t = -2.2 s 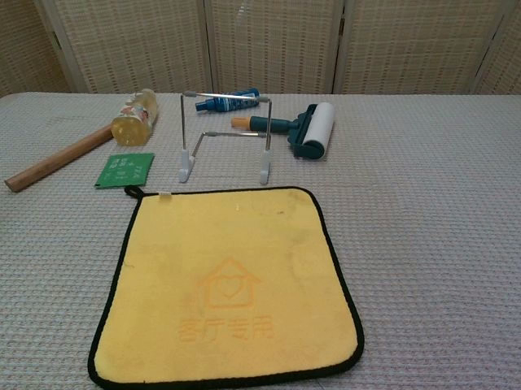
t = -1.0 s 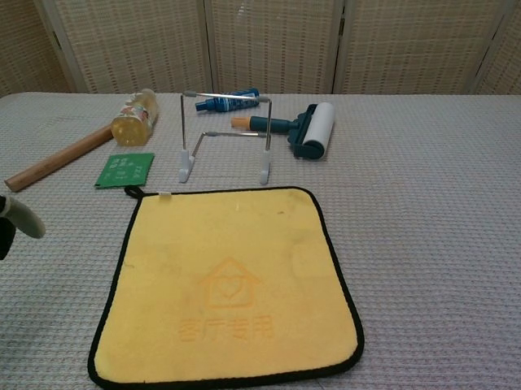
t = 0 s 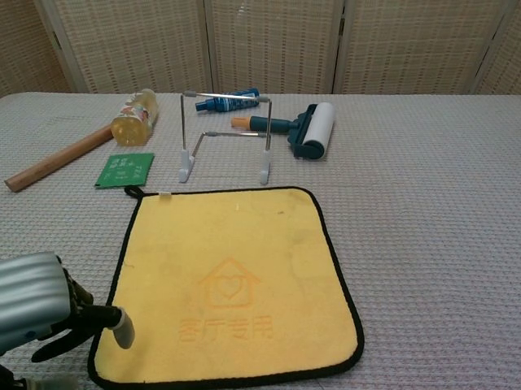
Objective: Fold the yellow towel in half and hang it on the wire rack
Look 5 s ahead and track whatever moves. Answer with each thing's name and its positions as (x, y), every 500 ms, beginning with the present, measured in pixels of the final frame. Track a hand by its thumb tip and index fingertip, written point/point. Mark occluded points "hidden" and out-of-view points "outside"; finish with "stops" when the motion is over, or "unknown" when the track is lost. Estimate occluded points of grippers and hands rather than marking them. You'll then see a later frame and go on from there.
yellow towel with dark backing: (227, 286) (227, 286) (228, 286) (230, 285) (228, 283) (226, 283) (225, 283) (224, 283) (222, 283) (220, 285) (218, 280)
left robot hand: (76, 382)/(126, 346) (88, 387)/(133, 349) (101, 379)/(133, 347) (118, 351)/(133, 341) (112, 340)/(124, 334) (105, 339)/(117, 332) (102, 340)/(114, 332) (102, 342)/(114, 333) (98, 340)/(110, 332) (76, 345)/(90, 336) (70, 323)/(85, 312)
right robot hand: outside outside outside outside (482, 256)/(420, 198) (430, 317)/(381, 276) (376, 362)/(340, 334) (346, 357)/(321, 337) (339, 348)/(324, 337) (354, 343)/(342, 334) (351, 318)/(339, 307)

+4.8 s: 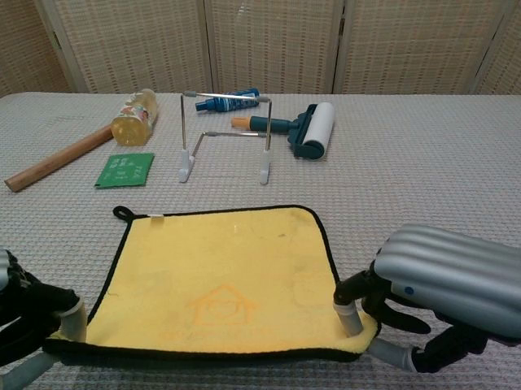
yellow towel with dark backing: (220, 288) (216, 269) (208, 253) (208, 251) (208, 251) (208, 250) (213, 245) stops
left robot hand: (59, 354)/(75, 343) (88, 277)/(100, 266) (101, 227)/(110, 214) (104, 221)/(117, 207) (94, 223)/(120, 165) (57, 209)/(83, 140) (30, 213)/(59, 139) (18, 219)/(48, 145) (13, 222)/(43, 147) (9, 223)/(39, 148) (5, 223)/(36, 148)
right robot hand: (368, 344)/(356, 334) (325, 277)/(315, 266) (304, 239)/(296, 230) (289, 230)/(283, 220) (282, 220)/(277, 212) (283, 213)/(249, 177) (304, 189)/(262, 135) (337, 223)/(306, 198) (336, 235)/(308, 215) (331, 233)/(302, 211) (332, 236)/(290, 208)

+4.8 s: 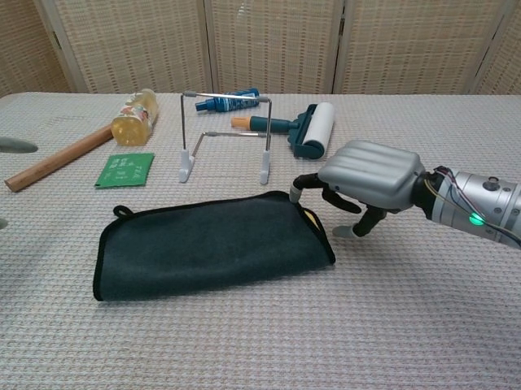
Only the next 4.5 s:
yellow towel with dark backing: (213, 245) (213, 245) (208, 246) (226, 173) (244, 110) (228, 93) (227, 93) (223, 97) (220, 126) (220, 126)
left robot hand: (7, 223)/(37, 148) (2, 222)/(33, 147) (0, 219)/(22, 143) (0, 212)/(14, 135) (0, 207)/(4, 130) outside outside outside outside outside
right robot hand: (333, 232)/(294, 202) (331, 242)/(283, 217) (314, 230)/(294, 216) (287, 115)/(269, 92) (264, 23)/(249, 4) (247, 3)/(227, 0) (245, 12)/(227, 0) (237, 26)/(219, 7) (240, 29)/(228, 0) (286, 41)/(265, 0)

